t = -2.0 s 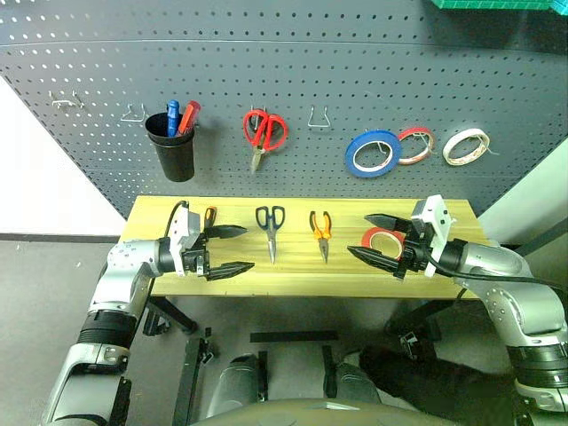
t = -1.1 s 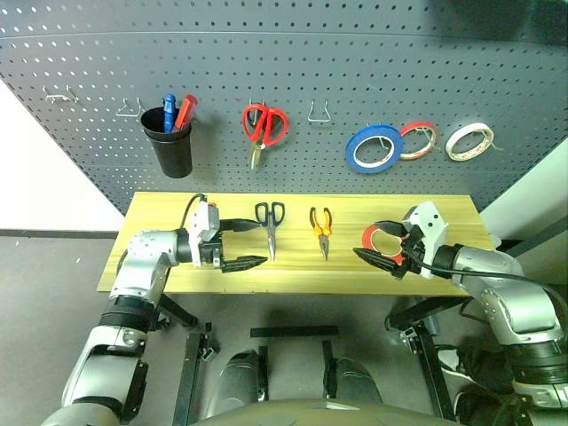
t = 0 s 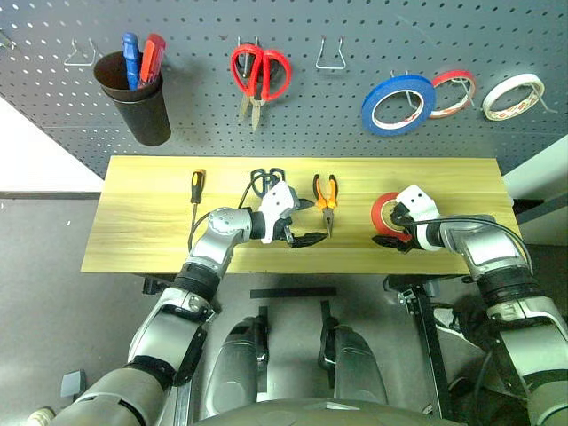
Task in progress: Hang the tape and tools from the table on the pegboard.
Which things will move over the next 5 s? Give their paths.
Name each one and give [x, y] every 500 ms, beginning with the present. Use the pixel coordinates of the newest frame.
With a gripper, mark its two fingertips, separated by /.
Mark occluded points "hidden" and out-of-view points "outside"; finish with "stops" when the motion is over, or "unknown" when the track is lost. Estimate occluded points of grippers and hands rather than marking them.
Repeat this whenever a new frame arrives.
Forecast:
wide red tape roll: [394, 216] [390, 211] [388, 217] [426, 173] [451, 133] [439, 121] [426, 118] [422, 124] [420, 128] [430, 117] [439, 103]
orange-handled pliers: [327, 202] [321, 201] [325, 201] [323, 206] [319, 216] [317, 218] [315, 218] [318, 219] [318, 220] [320, 212] [320, 205]
blue-handled scissors: [268, 196] [264, 196] [266, 195] [267, 204] [265, 216] [263, 218] [261, 218] [264, 217] [265, 217] [265, 208] [263, 201]
black and orange screwdriver: [195, 201] [190, 202] [193, 201] [194, 206] [196, 217] [193, 220] [193, 221] [195, 221] [196, 222] [193, 215] [190, 208]
left gripper: [315, 203]/[328, 235] [315, 205]/[325, 238] [317, 200]/[327, 235] [301, 176]/[309, 216] [309, 139]/[318, 184] [311, 130]/[323, 172] [309, 146]/[320, 185] [296, 158]/[310, 194] [268, 191]/[280, 222] [251, 204]/[264, 232] [247, 205]/[260, 233]
right gripper: [392, 219]/[372, 239] [387, 219]/[380, 233] [383, 225]/[376, 236] [413, 192]/[400, 204] [433, 152]/[420, 164] [424, 139]/[413, 151] [412, 135]/[400, 145] [422, 159]/[397, 184] [383, 190]/[355, 205] [356, 193]/[330, 200] [345, 192]/[321, 197]

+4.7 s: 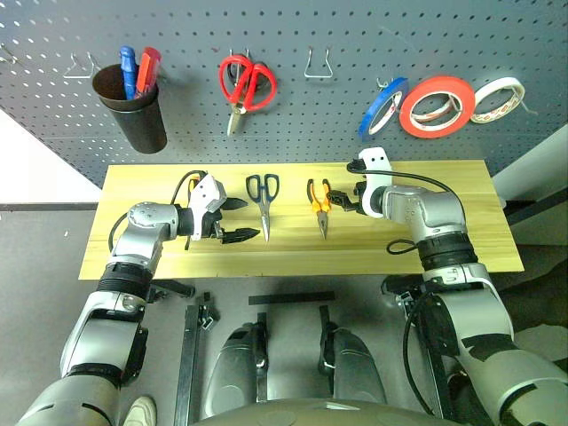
wide red tape roll: [437, 106] [440, 101] [443, 96] [446, 94] [447, 101] [437, 118] [424, 129] [419, 130] stops
orange-handled pliers: [320, 207] [320, 204] [320, 202] [318, 198] [322, 175] [329, 105] [331, 40] [329, 37] [321, 57] [313, 78] [312, 82]
blue-handled scissors: [264, 202] [263, 199] [262, 196] [263, 195] [266, 198] [267, 207] [265, 214] stops
black and orange screwdriver: [191, 210] [190, 207] [189, 203] [189, 201] [192, 204] [195, 213] [196, 220] stops
left gripper: [248, 204]/[261, 232] [246, 206]/[259, 234] [244, 208]/[257, 236] [247, 207]/[260, 236] [247, 189]/[259, 220] [235, 153]/[250, 187] [231, 140]/[249, 172] [235, 144]/[254, 175] [237, 149]/[255, 178] [239, 153]/[257, 182] [241, 166]/[261, 189]
right gripper: [351, 191]/[327, 195] [341, 193]/[317, 198] [331, 195]/[308, 200] [322, 199]/[310, 203] [329, 179]/[316, 185] [335, 109]/[318, 116] [334, 43]/[316, 48] [341, 32]/[316, 37] [353, 32]/[319, 41] [366, 32]/[322, 45] [375, 70]/[337, 94]

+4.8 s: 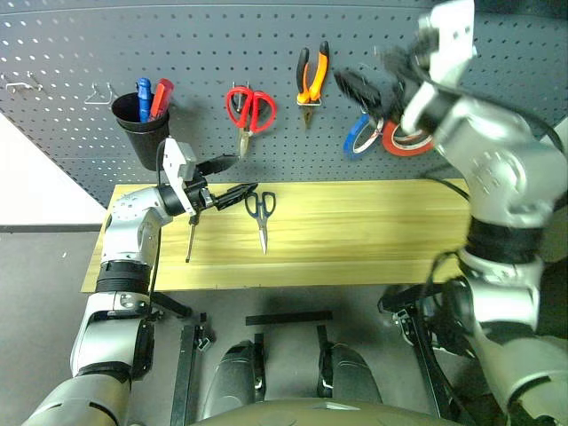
wide red tape roll: [414, 130] [420, 125] [425, 121] [431, 115] [433, 114] [434, 112] [438, 113] [446, 118] [443, 125] [437, 129] [433, 133]
orange-handled pliers: [311, 84] [314, 79] [318, 73] [322, 66] [323, 63] [323, 60] [328, 60] [338, 66] [336, 74] [333, 80] [330, 85]
blue-handled scissors: [261, 217] [262, 215] [263, 212] [264, 209] [260, 205] [257, 202] [260, 188] [255, 173] [256, 150] [261, 138] [264, 127]
black and orange screwdriver: [193, 223] [193, 219] [193, 216] [194, 212] [193, 211] [193, 210] [195, 209] [201, 210] [203, 214] [203, 217] [202, 220]
left gripper: [240, 157]/[258, 184] [244, 178]/[265, 198] [248, 200]/[272, 212] [253, 217]/[278, 225] [253, 215]/[269, 219] [253, 213]/[261, 214] [248, 203]/[255, 207] [242, 192]/[250, 197] [243, 171]/[251, 176] [249, 159]/[257, 165] [251, 149]/[260, 157]
right gripper: [376, 51]/[335, 73] [372, 99]/[341, 126] [367, 148]/[348, 179] [359, 185]/[347, 219] [362, 189]/[351, 223] [365, 193]/[354, 226] [373, 178]/[359, 216] [380, 135]/[364, 178] [381, 133]/[365, 176] [384, 134]/[367, 178] [387, 135]/[369, 179]

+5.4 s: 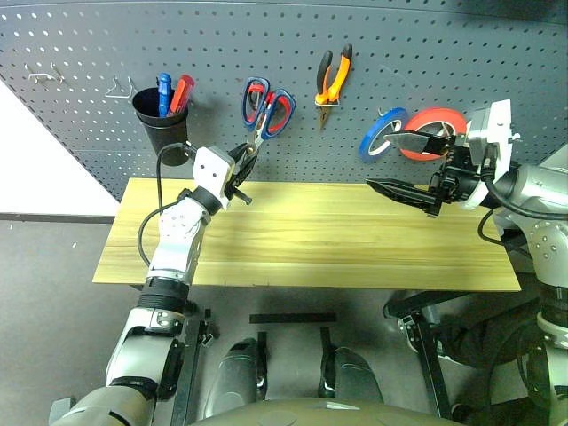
wide red tape roll: [434, 134] [430, 134] [427, 136] [436, 132] [447, 124] [455, 115] [457, 112] [458, 111] [449, 126] [436, 139] [432, 144]
orange-handled pliers: [331, 87] [328, 88] [327, 90] [334, 83] [341, 71] [345, 58] [345, 54] [346, 53] [343, 72] [339, 91] [337, 95]
blue-handled scissors: [262, 123] [266, 124] [261, 126] [267, 119] [270, 110] [270, 99] [269, 95] [267, 96] [269, 109] [274, 124] [274, 126]
black and orange screwdriver: [203, 221] [201, 222] [201, 223] [204, 218] [205, 211] [203, 205] [202, 202] [204, 182] [232, 155] [189, 69] [153, 18]
left gripper: [248, 144]/[257, 152] [249, 142]/[267, 154] [216, 160]/[245, 170] [198, 183]/[226, 192] [185, 205]/[212, 212] [194, 201]/[216, 206] [199, 192]/[209, 193] [201, 176]/[210, 179] [228, 152]/[238, 159] [189, 76]/[203, 82] [145, 9]/[160, 11]
right gripper: [383, 136]/[366, 181] [385, 138]/[367, 183] [360, 168]/[346, 209] [334, 176]/[320, 210] [314, 186]/[300, 214] [306, 193]/[292, 222] [309, 194]/[296, 223] [321, 184]/[307, 218] [336, 163]/[323, 199] [343, 120]/[332, 163] [353, 82]/[337, 126]

